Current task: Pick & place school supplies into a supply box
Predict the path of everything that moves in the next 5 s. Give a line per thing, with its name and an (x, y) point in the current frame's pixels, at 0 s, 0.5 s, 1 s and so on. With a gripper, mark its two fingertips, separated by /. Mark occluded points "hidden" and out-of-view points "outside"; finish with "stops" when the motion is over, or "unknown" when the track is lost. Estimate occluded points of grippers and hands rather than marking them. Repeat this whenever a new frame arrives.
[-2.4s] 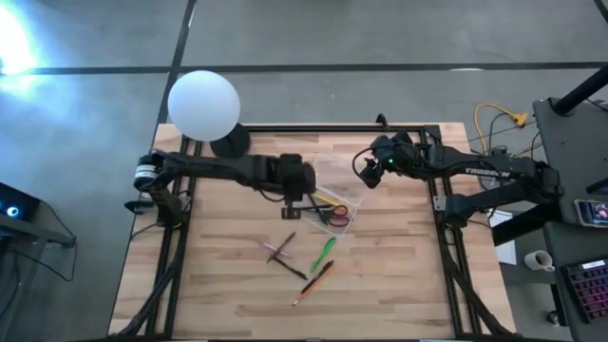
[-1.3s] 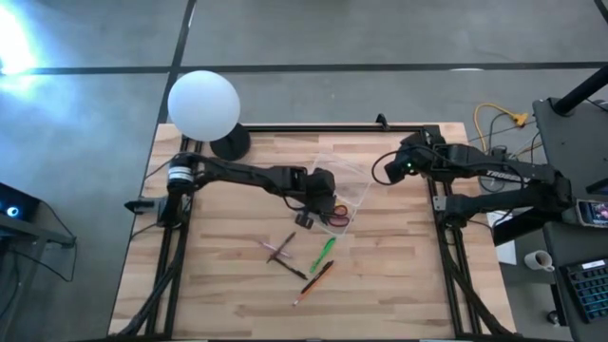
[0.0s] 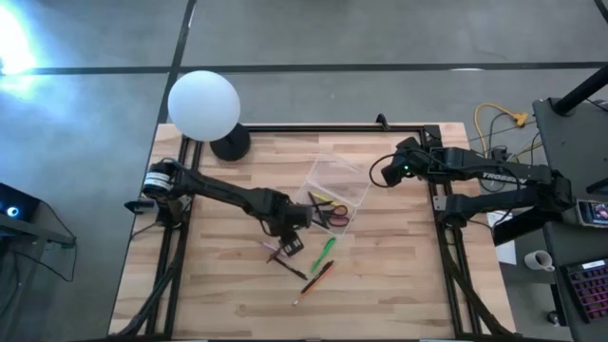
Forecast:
brown pen: (281, 247) (281, 247) (281, 247) hidden hidden hidden hidden (311, 217) (311, 217) (311, 217) hidden
pink pen: (275, 250) (275, 250) (275, 250) (275, 250) (275, 250) (275, 250) (275, 250) (275, 249) (275, 247) (297, 225) (318, 216)
robot's left gripper: (286, 234)/(290, 240) (281, 243)/(285, 249) (279, 239)/(280, 240) (290, 227)/(290, 228) (324, 208)/(323, 209) (323, 209)/(322, 216) (288, 236)/(284, 244) (274, 243)/(271, 251) (271, 244)/(270, 245) (293, 224)/(292, 225) (316, 207)/(315, 209)

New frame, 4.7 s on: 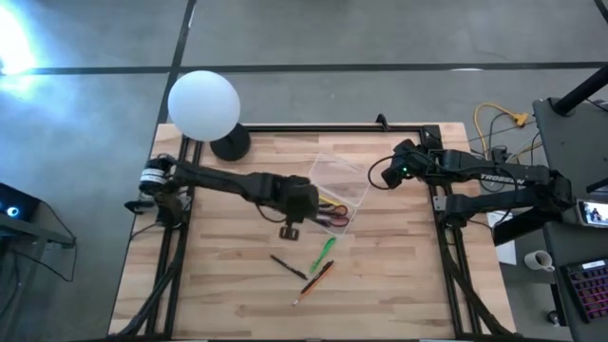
red-handled scissors: (329, 215) (329, 215) (329, 215) (329, 215) (329, 215) (329, 214) (333, 209) (337, 204) stops
pink pen: (306, 216) (326, 216) (324, 215) (324, 215) (324, 215) (324, 215) hidden hidden hidden hidden hidden
black pen: (289, 267) (289, 267) (289, 267) (289, 266) (289, 266) (292, 260) (304, 232) (315, 205) (321, 202) stops
green pen: (323, 255) (323, 255) (323, 255) (323, 255) (323, 255) (325, 252) (335, 241) (345, 229) (345, 229) (346, 229) (350, 230)
robot's left gripper: (306, 213)/(306, 213) (318, 207)/(317, 211) (306, 236)/(303, 244) (294, 262)/(290, 270) (288, 260)/(285, 267) (286, 259)/(286, 260) (305, 239)/(304, 240) (319, 214)/(319, 214) (323, 199)/(323, 202) (318, 190)/(318, 200) (289, 189)/(291, 199)
robot's right gripper: (394, 160)/(403, 153) (396, 162)/(405, 155) (396, 163)/(404, 155) (395, 165)/(403, 157) (395, 165)/(403, 157) (395, 164)/(403, 157) (395, 164)/(403, 156) (396, 195)/(401, 185) (386, 225)/(387, 215) (365, 235)/(366, 224) (359, 236)/(360, 230)

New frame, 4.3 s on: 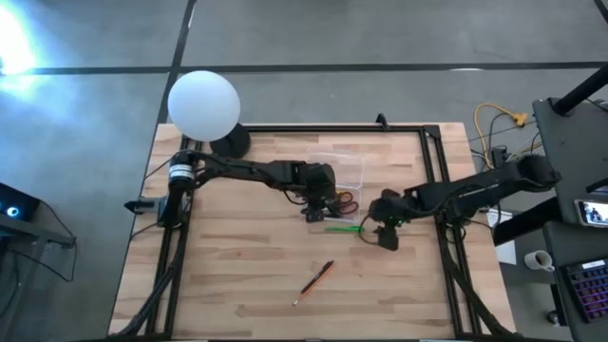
green pen: (345, 229) (349, 230) (352, 230) (352, 228) (345, 219) (338, 211) stops
robot's left gripper: (324, 195)/(325, 202) (301, 191)/(302, 200) (271, 194)/(274, 203) (264, 207)/(268, 215) (267, 224)/(271, 232) (266, 233)/(269, 241) (262, 249)/(263, 258) stops
robot's right gripper: (374, 232)/(375, 222) (359, 237)/(360, 227) (363, 235)/(363, 233) (359, 219)/(360, 218) (349, 224)/(348, 211) (343, 257)/(338, 245) (320, 271)/(317, 263) (319, 276)/(317, 269) stops

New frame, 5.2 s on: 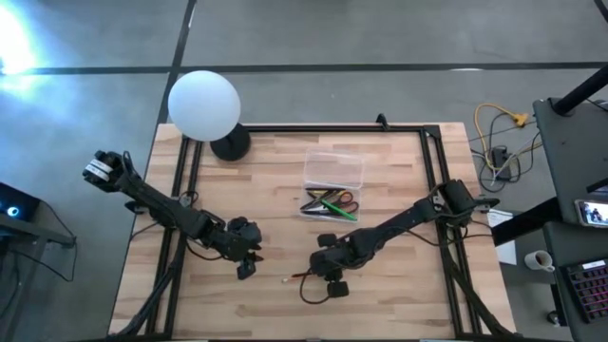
black grip pen: (314, 272) (316, 271) (316, 268) (316, 252) (325, 202) (326, 196) (327, 190) stops
robot's left gripper: (261, 250)/(263, 259) (261, 250)/(263, 258) (261, 249)/(263, 258) (261, 249)/(263, 258) (264, 247)/(266, 256) (270, 248)/(272, 257) (293, 263)/(294, 273) (304, 276)/(305, 285) (302, 276)/(302, 277) (303, 272)/(303, 272) (306, 272)/(306, 272)
robot's right gripper: (321, 275)/(320, 271) (322, 273)/(321, 270) (322, 269)/(322, 263) (323, 260)/(323, 260) (333, 213)/(333, 213) (338, 208)/(342, 201) (349, 235)/(355, 222) (368, 257)/(373, 243) (373, 266)/(378, 252) (373, 266)/(378, 253) (368, 277)/(373, 264)

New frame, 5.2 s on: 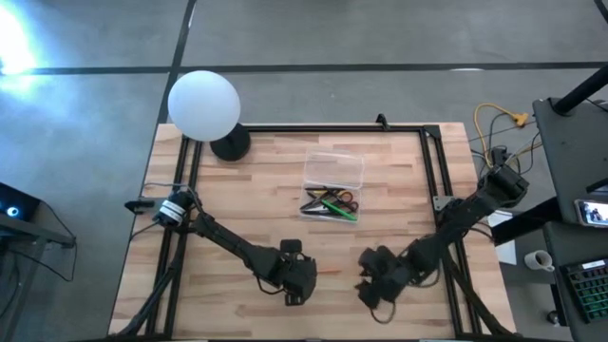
orange pencil: (313, 274) (312, 273) (311, 273) (311, 273) (311, 273) (311, 273) (311, 273) (309, 274) (307, 257) (318, 212) (328, 206)
robot's left gripper: (305, 272)/(305, 272) (302, 270)/(302, 270) (298, 274)/(298, 281) (297, 269)/(297, 276) (297, 270)/(297, 276) (297, 270)/(297, 277) (297, 270)/(298, 277) (298, 275)/(298, 276) (297, 265)/(297, 265) (309, 210)/(309, 210) (315, 207)/(315, 208)
robot's right gripper: (356, 287)/(361, 276) (349, 270)/(349, 270) (342, 274)/(342, 274) (342, 271)/(342, 271) (339, 270)/(339, 270) (340, 270)/(340, 270) (339, 271)/(339, 271) (338, 272)/(338, 272) (349, 257)/(349, 257) (373, 228)/(373, 227) (376, 226)/(376, 226)

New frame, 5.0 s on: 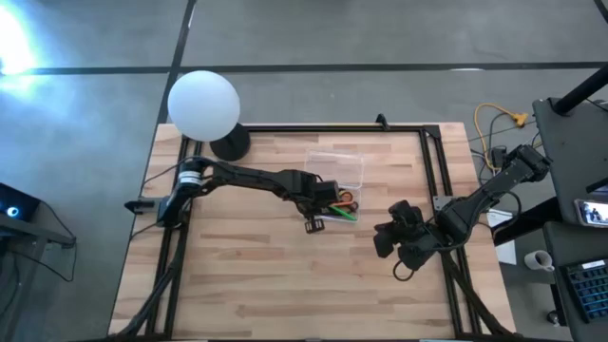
robot's left gripper: (315, 207)/(315, 208) (308, 200)/(310, 208) (309, 224)/(310, 232) (322, 239)/(322, 239) (319, 230)/(319, 231) (315, 225)/(315, 225) (315, 220)/(316, 221) (316, 219)/(316, 220) (316, 219)/(316, 219) (319, 229)/(319, 229) (315, 220)/(315, 220)
robot's right gripper: (376, 226)/(376, 226) (379, 227)/(379, 227) (377, 175)/(377, 175) (370, 137)/(370, 137) (351, 135)/(351, 135) (353, 150)/(353, 150) (351, 156)/(351, 156) (351, 154)/(351, 154) (355, 146)/(355, 146) (360, 150)/(361, 150) (355, 156)/(355, 156)

